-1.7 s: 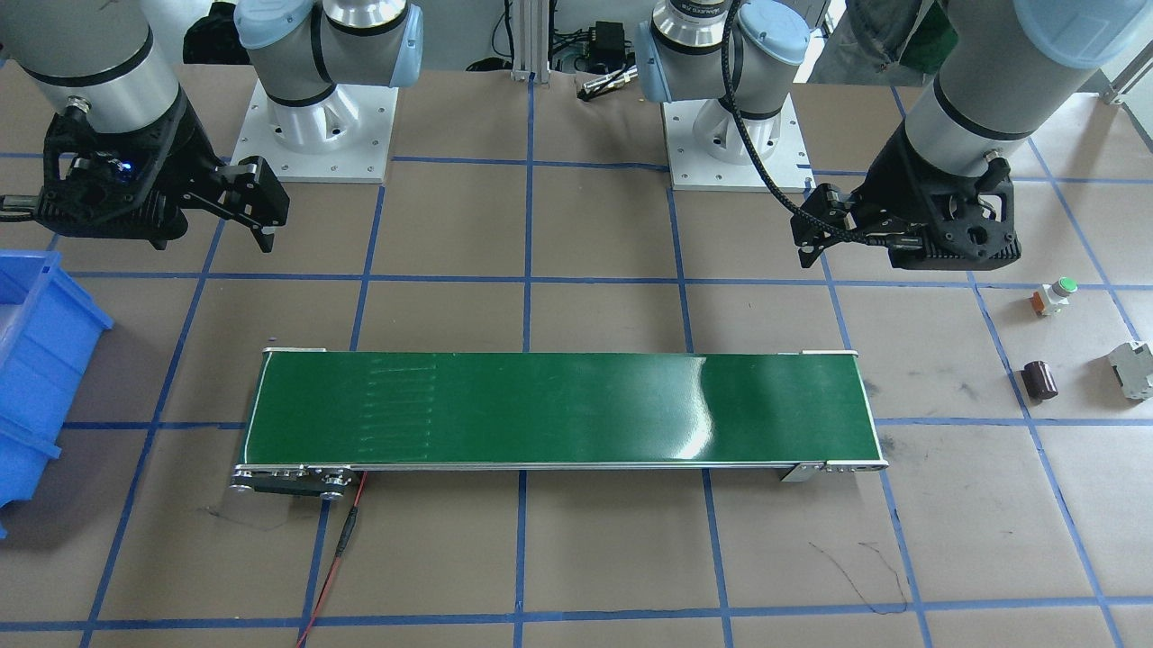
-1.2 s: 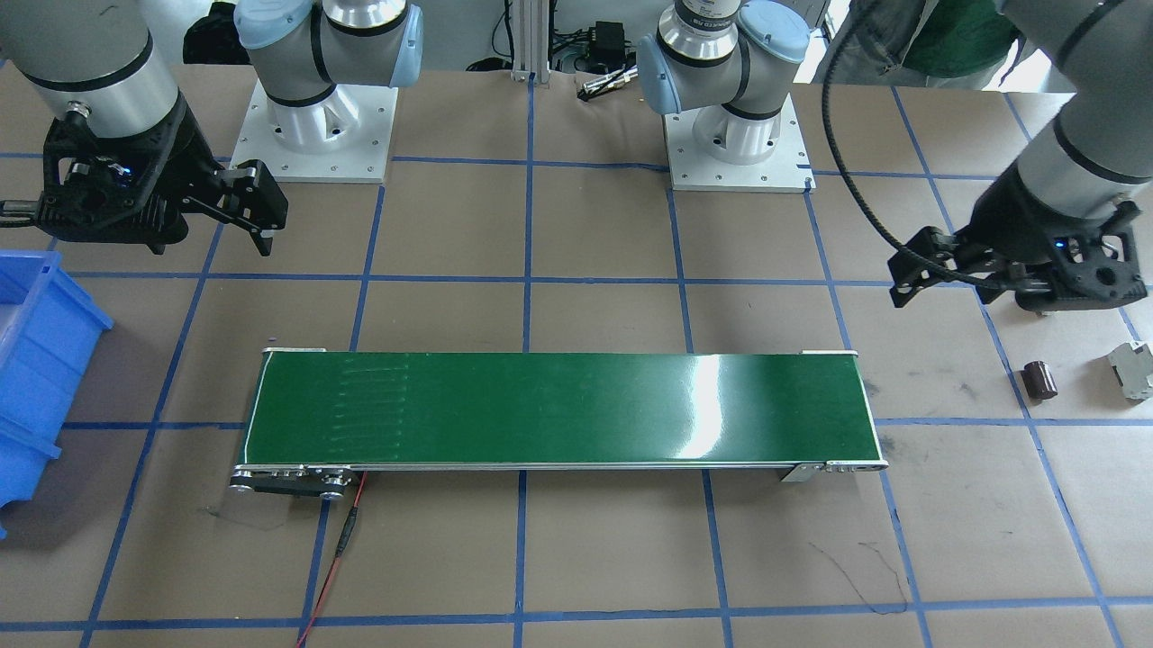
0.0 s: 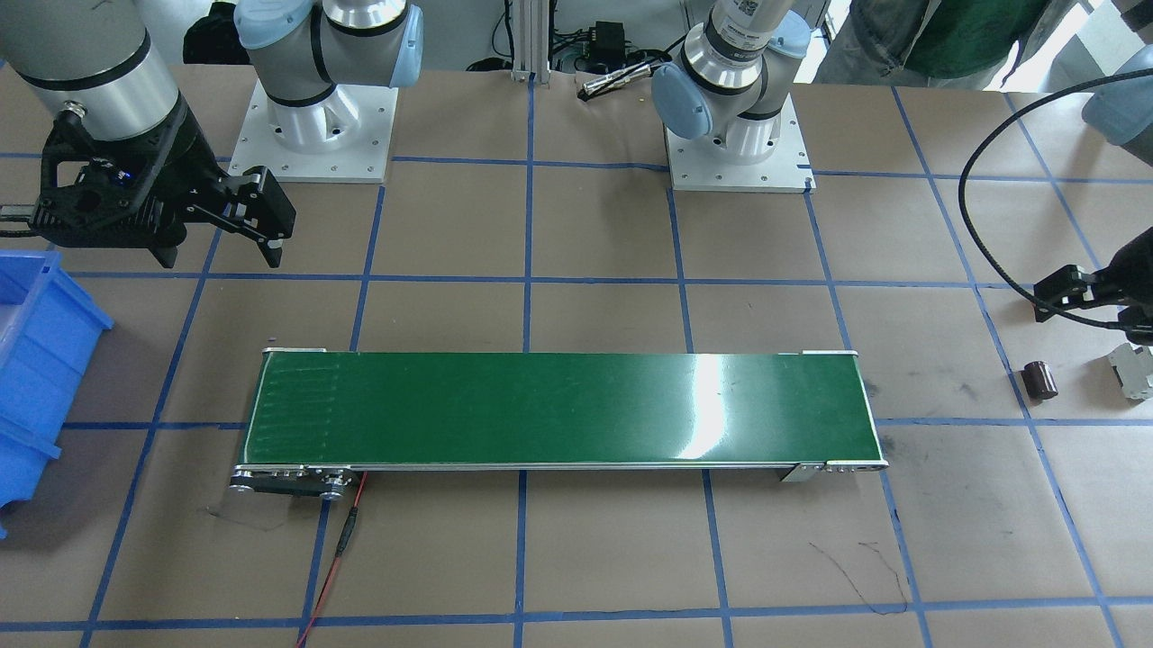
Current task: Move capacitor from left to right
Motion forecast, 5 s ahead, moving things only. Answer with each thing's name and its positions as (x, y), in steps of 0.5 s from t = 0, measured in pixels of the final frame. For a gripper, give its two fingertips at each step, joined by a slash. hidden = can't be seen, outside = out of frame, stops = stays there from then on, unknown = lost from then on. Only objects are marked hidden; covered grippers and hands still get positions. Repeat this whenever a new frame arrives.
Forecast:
robot's left gripper: (1117, 321)/(1041, 316) (1087, 331)/(1015, 323) (1089, 341)/(1020, 333) (1100, 346)/(1033, 340) (1085, 363)/(1023, 363) (1061, 379)/(1007, 379) (1056, 382)/(1004, 381) (1056, 379)/(1007, 377) (1047, 375)/(1017, 373) (1049, 368)/(1027, 368) (1075, 342)/(1051, 342)
robot's right gripper: (274, 261)/(178, 261) (274, 267)/(178, 268) (317, 278)/(230, 280) (348, 356)/(271, 359) (374, 408)/(304, 411) (389, 407)/(330, 407) (413, 401)/(349, 400) stops

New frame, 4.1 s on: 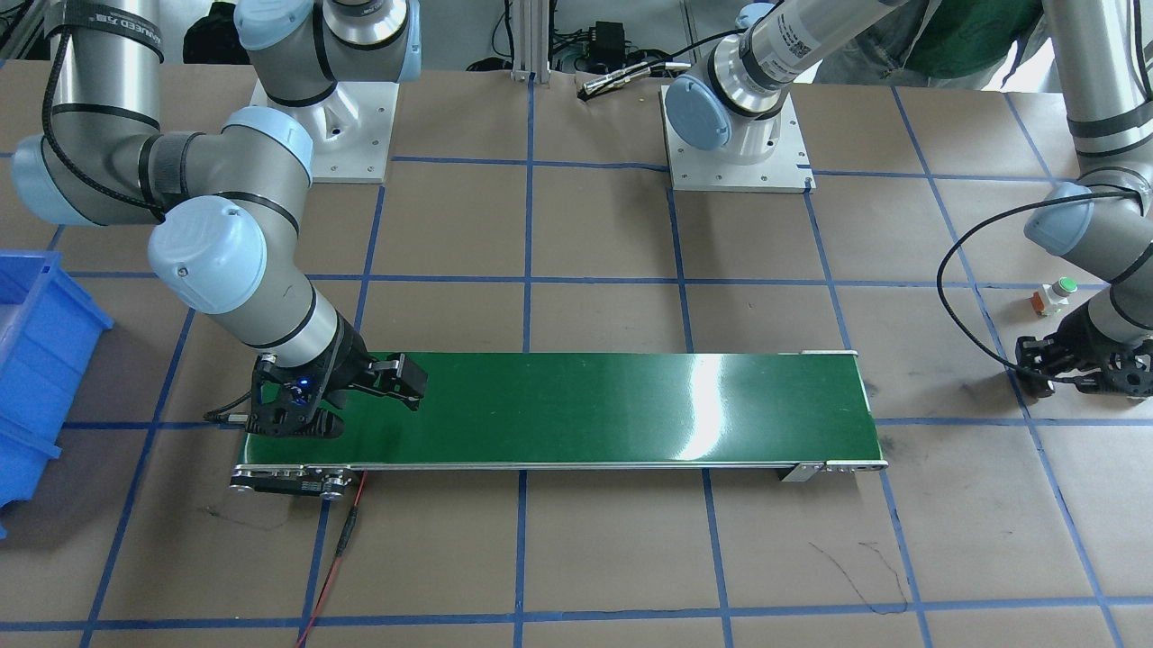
dark cylindrical capacitor: (1036, 380) (1032, 369) (1028, 359) (1006, 352) (937, 348) (880, 348) (861, 378) (842, 408) (824, 420) (807, 422) (792, 422)
robot's left gripper: (1044, 374)/(1020, 373) (1053, 366)/(1031, 365) (1072, 341)/(1047, 342) (1017, 337)/(991, 339) (929, 340)/(904, 345) (886, 319)/(861, 323) (850, 335)/(826, 340) (840, 384)/(815, 388) (816, 425)/(792, 430) (797, 420)/(774, 424) (795, 409)/(772, 413)

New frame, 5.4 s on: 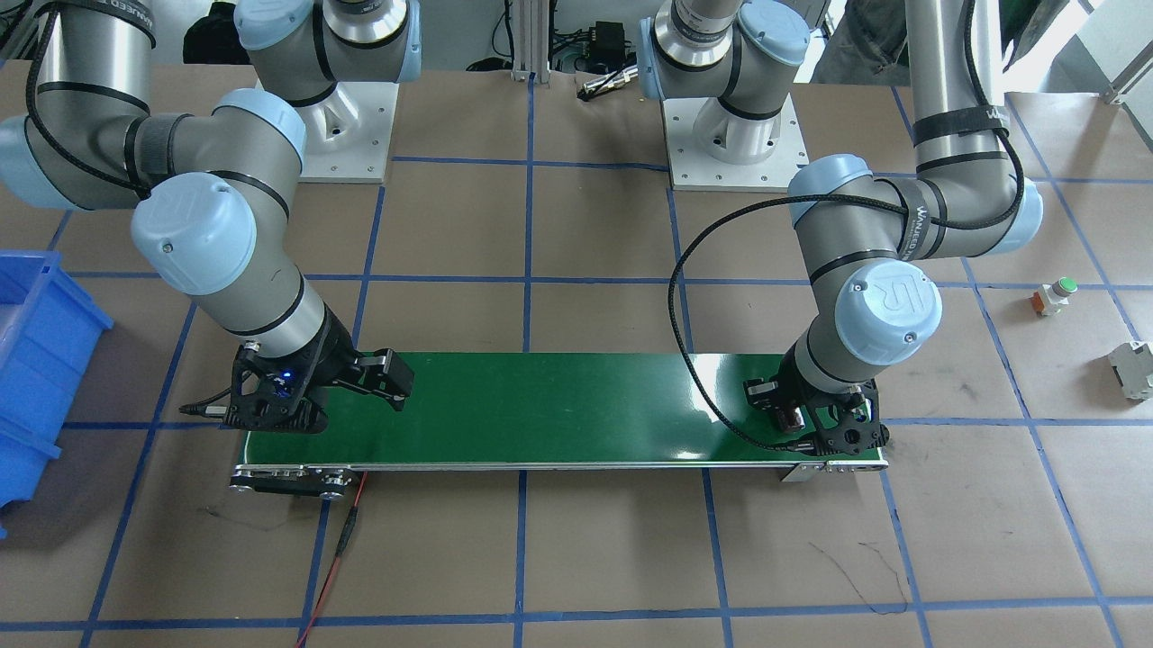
dark cylindrical capacitor: (787, 416) (773, 412) (758, 409) (729, 408) (686, 410) (643, 411) (621, 411) (604, 410) (567, 410) (538, 410) (510, 410)
robot's left gripper: (793, 402)/(770, 406) (796, 398)/(771, 402) (812, 383)/(752, 392) (830, 357)/(760, 367) (909, 350)/(831, 364) (982, 334)/(894, 347) (1015, 291)/(921, 303) (954, 291)/(861, 296) (869, 306)/(785, 303) stops
robot's right gripper: (398, 401)/(328, 399) (399, 401)/(329, 399) (398, 402)/(328, 399) (398, 402)/(328, 399) (402, 401)/(332, 399) (428, 396)/(362, 394) stops

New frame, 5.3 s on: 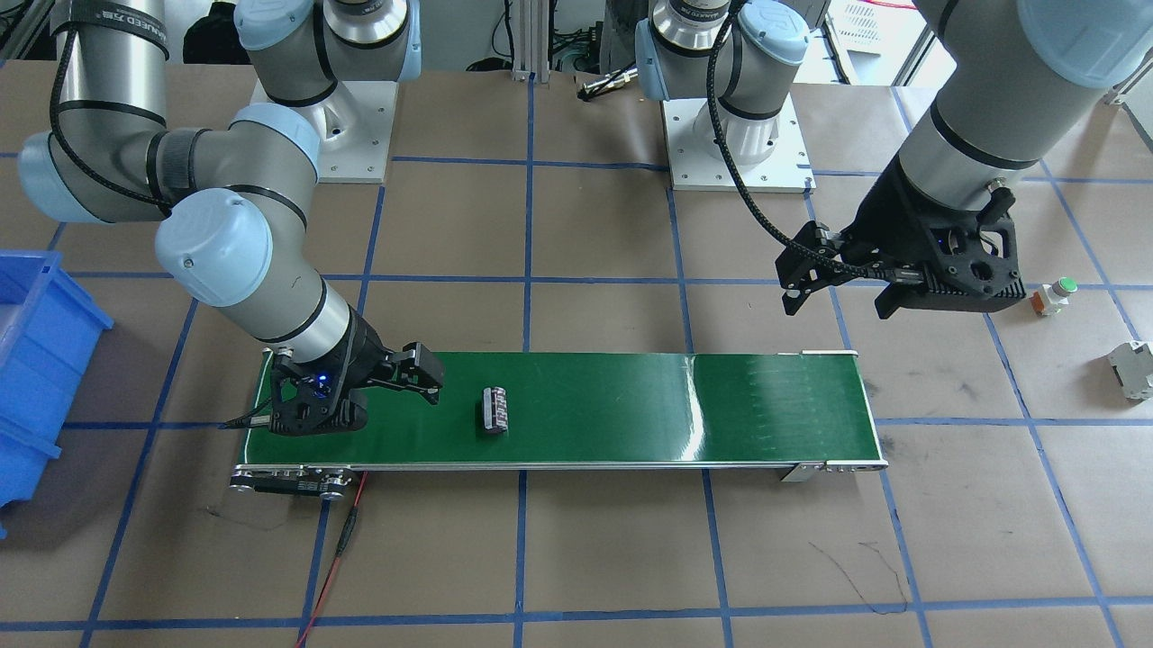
dark cylindrical capacitor: (494, 410) (466, 411) (438, 412) (411, 411) (399, 411) (386, 411) (307, 401) hidden hidden hidden hidden
robot's left gripper: (875, 312)/(790, 310) (876, 313)/(791, 311) (876, 315)/(792, 313) (877, 318)/(792, 315) (873, 325)/(789, 322) (871, 328)/(787, 325) (872, 328)/(788, 325) (872, 328)/(788, 325) (872, 328)/(788, 325) (890, 324)/(804, 325) (900, 323)/(814, 325)
robot's right gripper: (433, 395)/(367, 402) (438, 391)/(373, 398) (442, 389)/(377, 397) (436, 390)/(380, 396) (427, 396)/(385, 400) (408, 398)/(383, 400) (340, 388)/(312, 387) (196, 354)/(164, 352) (44, 327)/(9, 322) outside outside

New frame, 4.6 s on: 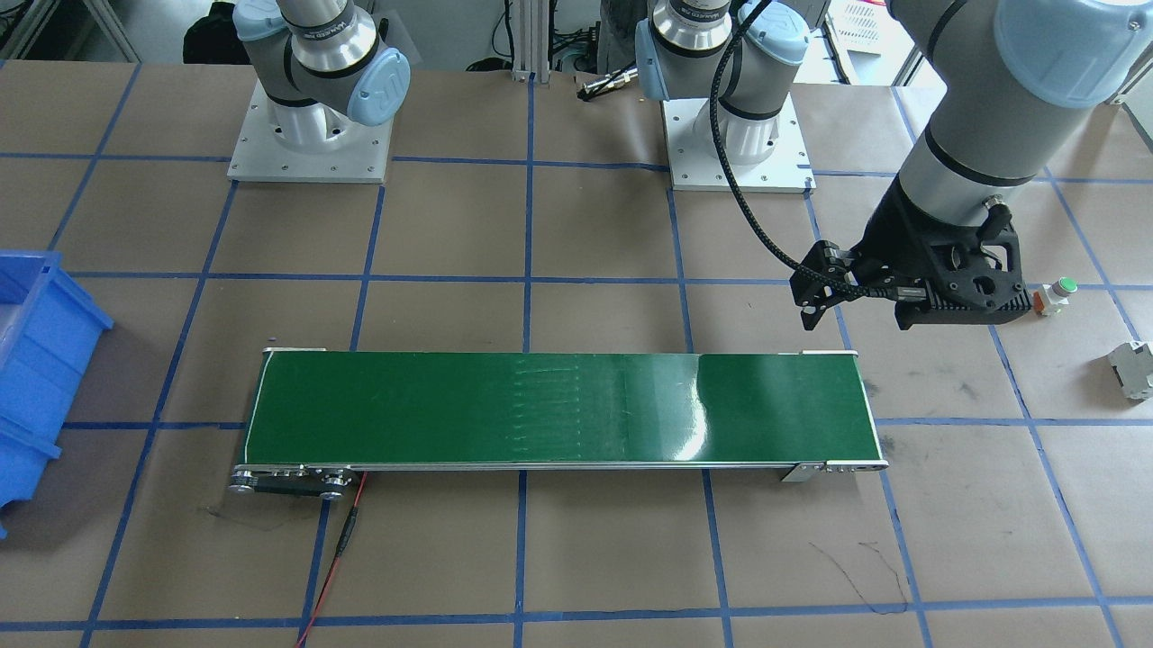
robot's right gripper: outside outside outside outside outside outside outside outside outside (95, 292)/(1, 276) (251, 289)/(165, 275)

